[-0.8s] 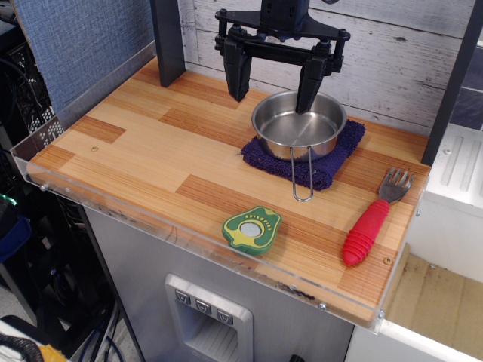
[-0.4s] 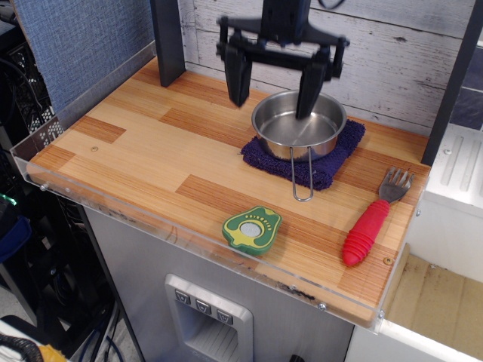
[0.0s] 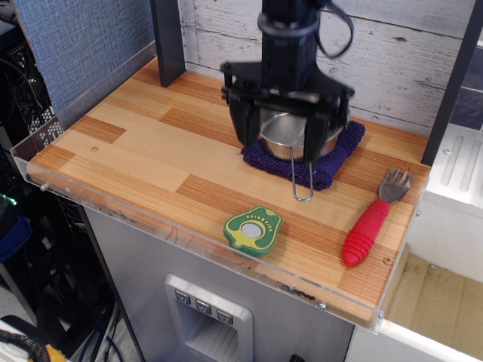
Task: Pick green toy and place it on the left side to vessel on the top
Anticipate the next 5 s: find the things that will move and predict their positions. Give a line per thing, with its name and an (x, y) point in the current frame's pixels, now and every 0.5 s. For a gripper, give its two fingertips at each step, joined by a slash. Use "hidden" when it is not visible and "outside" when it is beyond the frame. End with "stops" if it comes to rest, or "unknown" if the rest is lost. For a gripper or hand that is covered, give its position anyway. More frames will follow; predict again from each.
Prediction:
green toy avocado half: (253, 232) (252, 231) (252, 231) (250, 231) (247, 228) (244, 229) (246, 229) (226, 205) (217, 153) (210, 111) (210, 109)
black robot gripper: (248, 145)/(310, 162) (248, 188)/(309, 213) (234, 207)/(289, 234) (225, 221)/(277, 249) (218, 232)/(269, 260) (220, 237)/(267, 263) (226, 236)/(260, 256) (209, 212)/(243, 230) (202, 159)/(234, 174) (195, 118)/(227, 130) (190, 109)/(225, 119)

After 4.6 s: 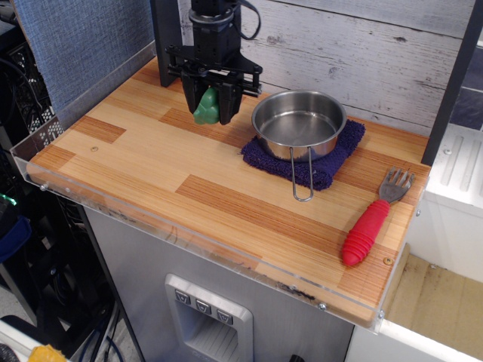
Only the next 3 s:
green toy avocado half: (208, 106) (210, 110) (212, 115) (214, 119) (217, 120) (220, 119) (222, 119)
black robot gripper: (193, 112)/(225, 124) (189, 108)/(224, 118) (184, 104)/(224, 113) (180, 100)/(223, 107) (183, 84)/(229, 93) (187, 66)/(236, 76) (190, 54)/(240, 66)

